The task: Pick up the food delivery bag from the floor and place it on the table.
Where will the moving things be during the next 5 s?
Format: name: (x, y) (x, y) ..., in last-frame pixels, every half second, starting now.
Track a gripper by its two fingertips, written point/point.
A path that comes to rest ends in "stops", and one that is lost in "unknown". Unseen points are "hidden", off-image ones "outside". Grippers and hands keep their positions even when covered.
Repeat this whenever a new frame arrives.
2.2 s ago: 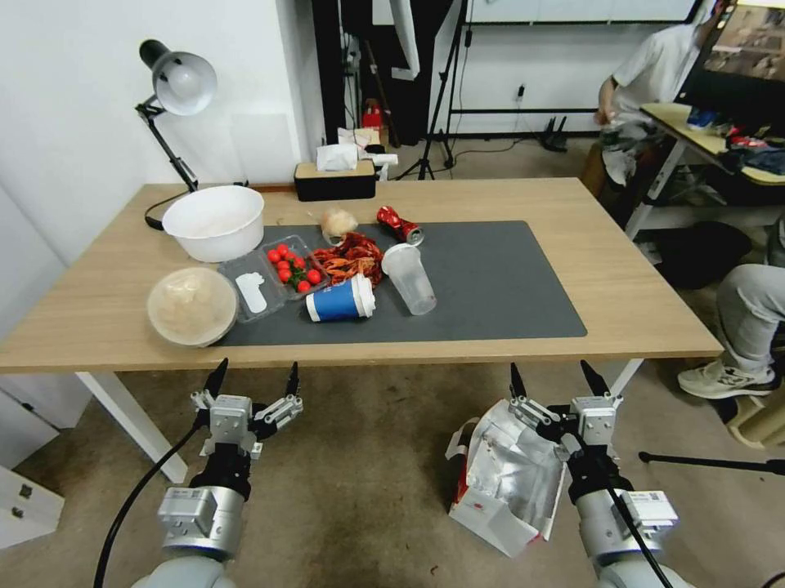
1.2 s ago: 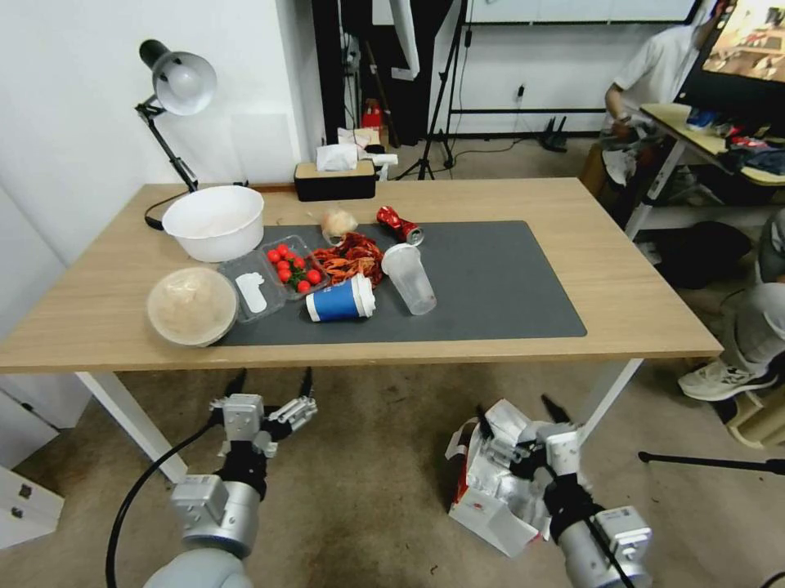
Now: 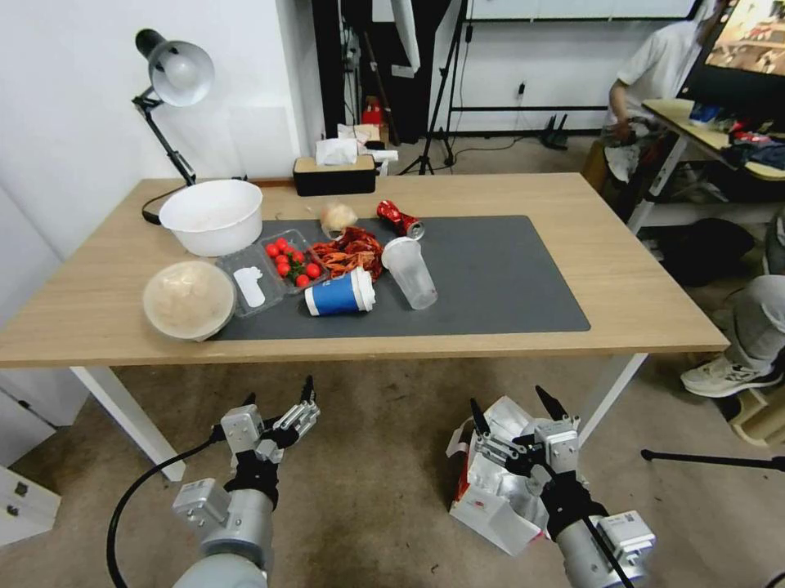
red and white food delivery bag: (509, 475) (512, 473) (514, 470) (517, 467) (519, 464) (522, 461) (524, 457) (527, 454) (530, 451) (533, 446) (536, 442)
robot's right gripper: (537, 388)/(474, 401) (537, 388)/(474, 400) (537, 389)/(474, 400) (536, 391)/(474, 403) (533, 393)/(472, 405) (531, 395)/(471, 408) (531, 395)/(471, 407) (530, 400)/(470, 412) (530, 404)/(470, 416) stops

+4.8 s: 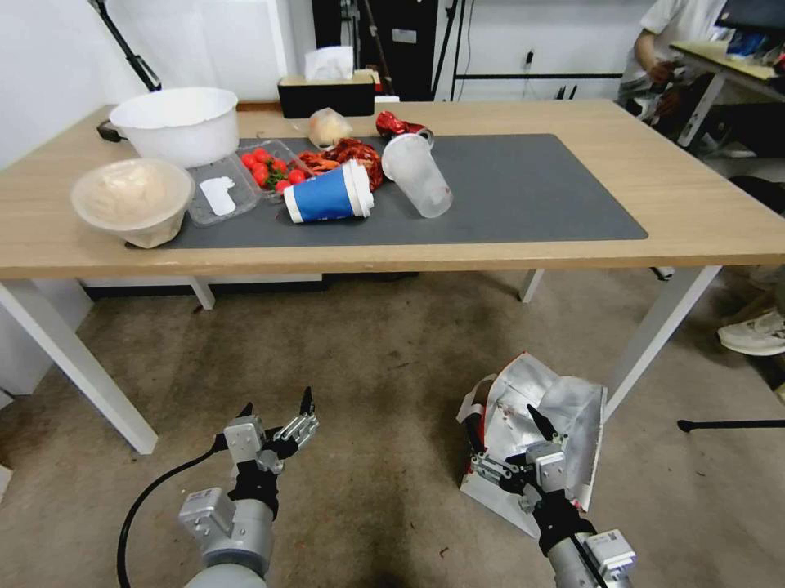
red and white food delivery bag: (535, 443) (537, 440) (540, 436) (543, 432) (545, 428) (548, 424) (550, 421) stops
robot's right gripper: (528, 407)/(469, 421) (528, 409)/(469, 423) (528, 410)/(469, 424) (527, 411)/(468, 426) (526, 410)/(467, 425) (528, 408)/(469, 423) (528, 408)/(469, 423) (528, 410)/(469, 424) (617, 381)/(551, 383) (676, 364)/(612, 358) (656, 376)/(599, 369)

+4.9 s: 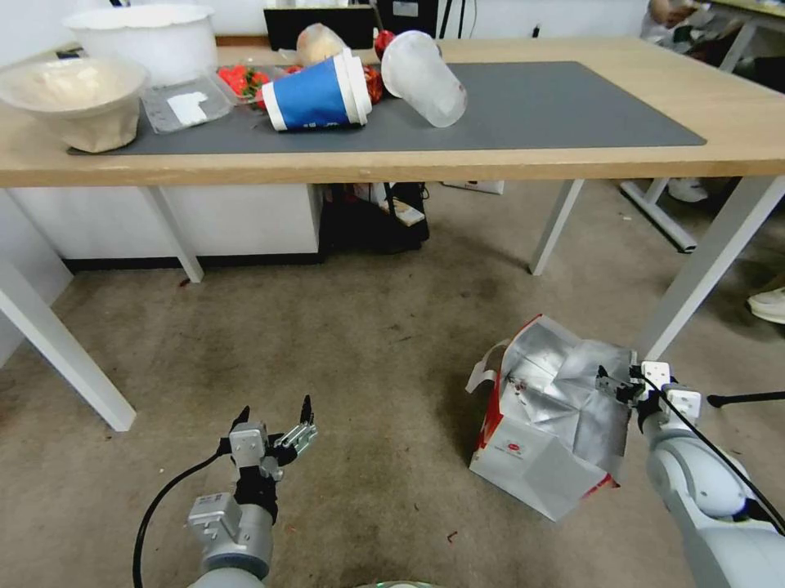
red and white food delivery bag: (553, 416) (553, 416) (552, 418) (539, 426) (526, 434) (513, 442) (497, 457) (490, 465) (486, 474) stops
robot's left gripper: (251, 408)/(309, 397) (248, 410)/(306, 398) (250, 410)/(308, 398) (246, 409)/(304, 397) (239, 403)/(297, 388) (228, 395)/(287, 377) (224, 395)/(283, 376) stops
robot's right gripper: (658, 373)/(601, 367) (640, 379)/(592, 373) (625, 376)/(602, 373) (615, 364)/(614, 364) (559, 319)/(559, 319) (524, 336)/(524, 336) (529, 351)/(529, 351) (526, 358)/(526, 358) (515, 373)/(516, 373) stops

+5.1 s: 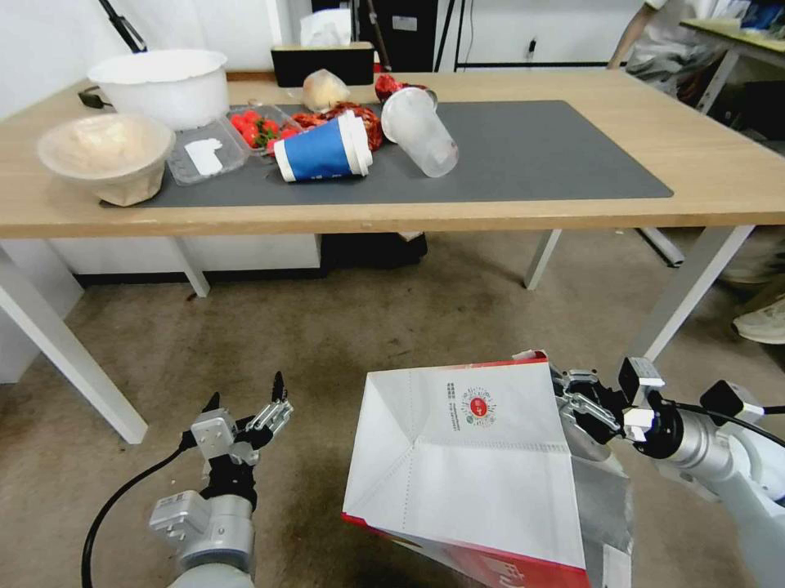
red and white food delivery bag: (486, 478) (486, 478) (484, 478) (478, 481) (469, 482) (467, 480) (470, 480) (471, 479) (470, 478) stops
robot's right gripper: (516, 376)/(516, 376) (516, 377)/(516, 377) (515, 379)/(515, 380) (510, 382)/(511, 382) (498, 383)/(498, 384) (503, 381)/(503, 382) stops

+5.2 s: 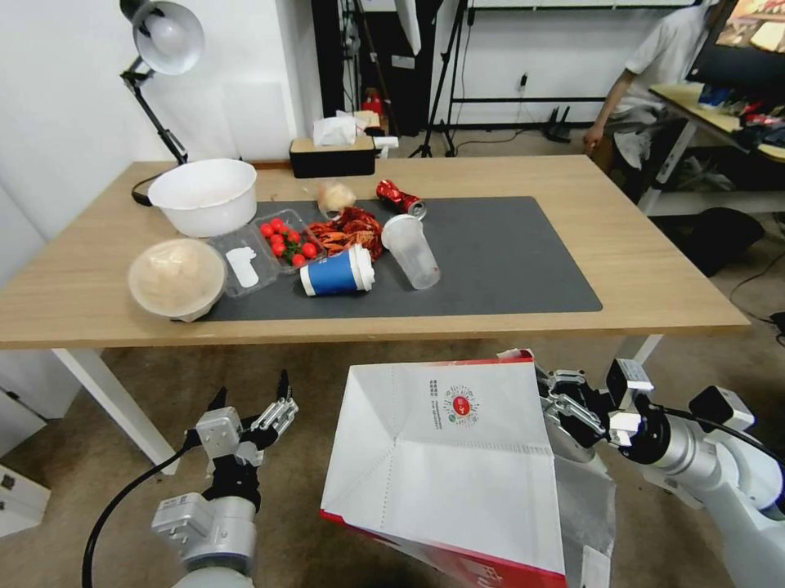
red and white food delivery bag: (466, 473) (465, 470) (466, 468) (467, 468) (472, 453) (478, 435) (511, 376) (570, 279) (615, 230) (621, 219) (617, 212)
robot's right gripper: (501, 375)/(501, 375) (500, 370)/(500, 370) (501, 368)/(501, 369) (501, 369)/(501, 369) (505, 348)/(505, 348) (519, 337)/(519, 337) (580, 266)/(580, 266) (677, 130)/(677, 130) (726, 110)/(726, 110) (705, 145)/(705, 145) (697, 147)/(697, 147)

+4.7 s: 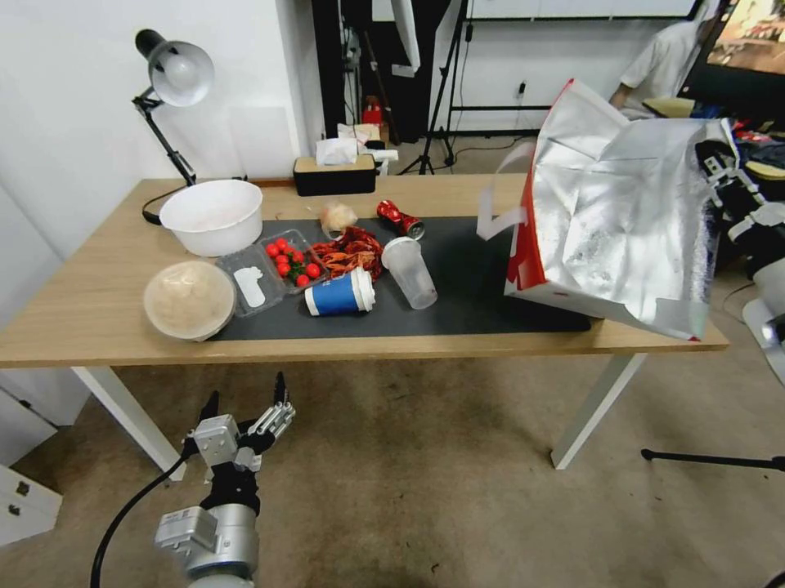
red and white food delivery bag: (618, 213) (616, 211) (614, 208) (604, 207) (594, 206) stops
robot's left gripper: (220, 391)/(282, 373) (221, 391)/(283, 373) (220, 391)/(283, 372) (220, 390)/(283, 372) (219, 390)/(282, 371) (217, 381)/(281, 364) (218, 375)/(282, 361) (223, 374)/(288, 363) (225, 377)/(290, 367) (226, 381)/(292, 373) (225, 385)/(290, 375)
robot's right gripper: (703, 147)/(703, 147) (694, 145)/(694, 145) (704, 142)/(694, 132) (737, 134)/(703, 115) (723, 151)/(680, 136) (708, 176)/(654, 172) (679, 245)/(617, 249) (659, 308)/(592, 311) (632, 343)/(566, 343) (612, 351)/(548, 354) (600, 348)/(537, 354)

